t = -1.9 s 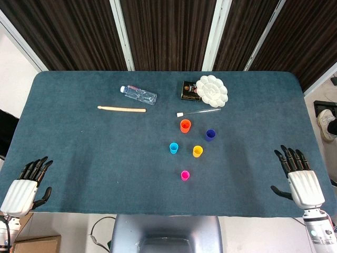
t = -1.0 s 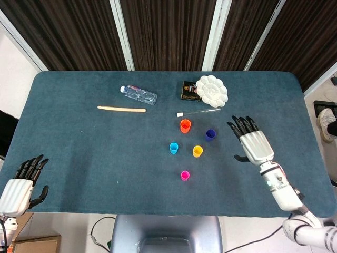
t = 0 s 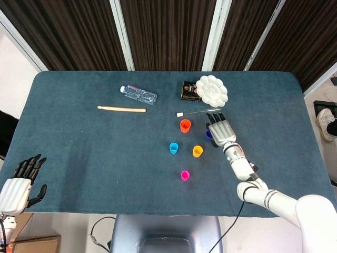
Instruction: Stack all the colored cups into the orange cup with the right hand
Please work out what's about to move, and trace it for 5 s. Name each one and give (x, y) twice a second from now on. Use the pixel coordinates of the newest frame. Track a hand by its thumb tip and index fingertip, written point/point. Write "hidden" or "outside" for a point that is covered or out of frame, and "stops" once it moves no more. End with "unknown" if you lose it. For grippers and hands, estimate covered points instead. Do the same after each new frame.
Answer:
dark blue cup: (210, 135) (210, 134) (191, 120) (187, 124) hidden (185, 125) (185, 125) (185, 125) (185, 125) (185, 125) hidden
yellow cup: (197, 151) (197, 151) (197, 151) (197, 151) (197, 151) (197, 151) (197, 151) (197, 149) (189, 127) (185, 120) hidden
right robot hand: (212, 141)/(207, 125) (210, 139)/(206, 124) (192, 126)/(190, 111) (186, 129)/(183, 114) (183, 133)/(175, 111) (200, 152)/(189, 132) (201, 157)/(192, 141) (198, 154)/(192, 140) (190, 132)/(187, 118) (185, 125)/(184, 111) (183, 128)/(179, 107)

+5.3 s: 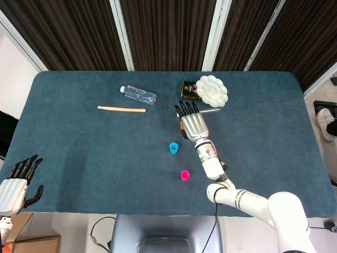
light blue cup: (174, 148) (174, 148) (174, 148) (174, 145) (178, 132) (184, 120) (185, 123) hidden (185, 124) stops
right robot hand: (182, 130)/(175, 106) (179, 144)/(171, 124) (177, 153)/(170, 139) (175, 149)/(171, 136) (178, 137)/(176, 123) (183, 125)/(183, 111) (184, 128)/(182, 112) (179, 141)/(172, 116) (185, 171)/(175, 150) (189, 180)/(181, 166) (187, 179)/(181, 166)

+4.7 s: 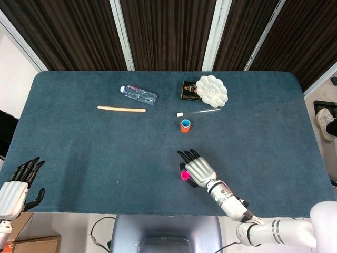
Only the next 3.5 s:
pink cup: (185, 176) (185, 173) (182, 131) (184, 125) stops
right robot hand: (187, 180)/(181, 168) (186, 178)/(182, 166) (181, 137)/(181, 123) (184, 130)/(184, 116) (186, 127)/(186, 112) (188, 130)/(185, 109) (209, 151)/(205, 122) (266, 188)/(267, 157)

